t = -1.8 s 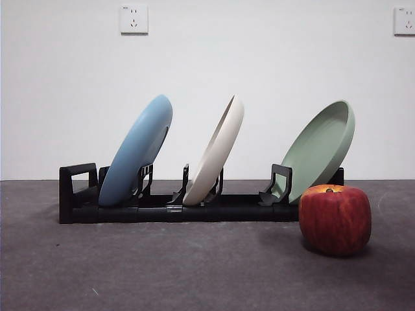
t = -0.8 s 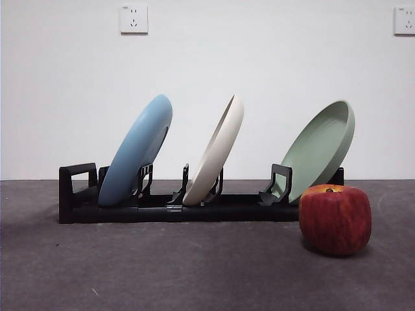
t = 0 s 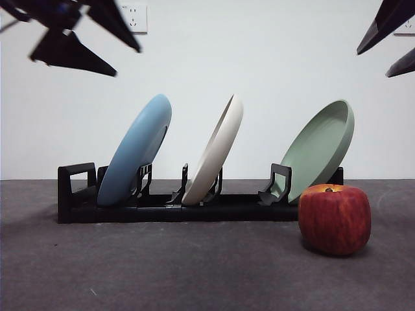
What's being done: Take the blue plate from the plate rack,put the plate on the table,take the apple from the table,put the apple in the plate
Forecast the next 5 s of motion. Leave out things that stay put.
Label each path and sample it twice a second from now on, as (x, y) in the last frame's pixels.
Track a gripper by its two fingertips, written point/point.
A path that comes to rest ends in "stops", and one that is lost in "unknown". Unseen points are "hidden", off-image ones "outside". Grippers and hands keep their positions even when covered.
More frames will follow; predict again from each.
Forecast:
blue plate: (136, 150) (136, 151) (143, 113) (145, 30) (118, 39) (120, 135) (159, 218) (158, 245) stops
red apple: (335, 220) (335, 220) (335, 220) (335, 220) (335, 220) (335, 220) (335, 220) (335, 220) (336, 220) (300, 177) (206, 146)
left gripper: (115, 74)/(140, 51) (148, 103)/(175, 91) (160, 74)/(177, 73) (169, 5)/(182, 2) outside (183, 120)/(175, 135) (224, 187)/(207, 198) (257, 121)/(198, 105) outside outside outside
right gripper: (358, 53)/(386, 76) (358, 52)/(388, 76) (358, 53)/(389, 76) (361, 55)/(392, 77) (366, 61)/(399, 81) (372, 66)/(406, 87) (374, 62)/(412, 90) (339, 71)/(398, 108) (306, 178)/(372, 180) (262, 189)/(325, 188) (164, 156)/(229, 163)

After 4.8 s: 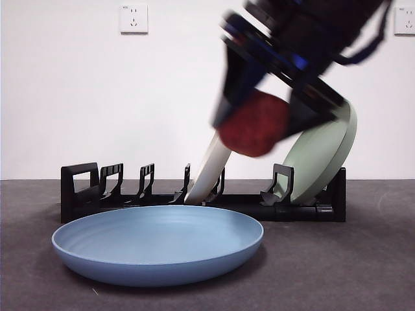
red apple: (254, 122) (159, 176) (167, 218) (163, 218) stops
right gripper: (215, 127)/(275, 140) (115, 191)/(185, 189) (134, 211)/(201, 203) (156, 37)/(230, 69) outside outside (325, 93)/(328, 99) stops

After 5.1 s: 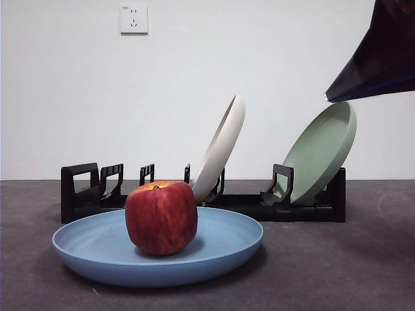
right gripper: (326, 96)/(329, 102) (327, 95)/(330, 101) (394, 58)/(396, 64) outside outside outside outside outside outside outside outside

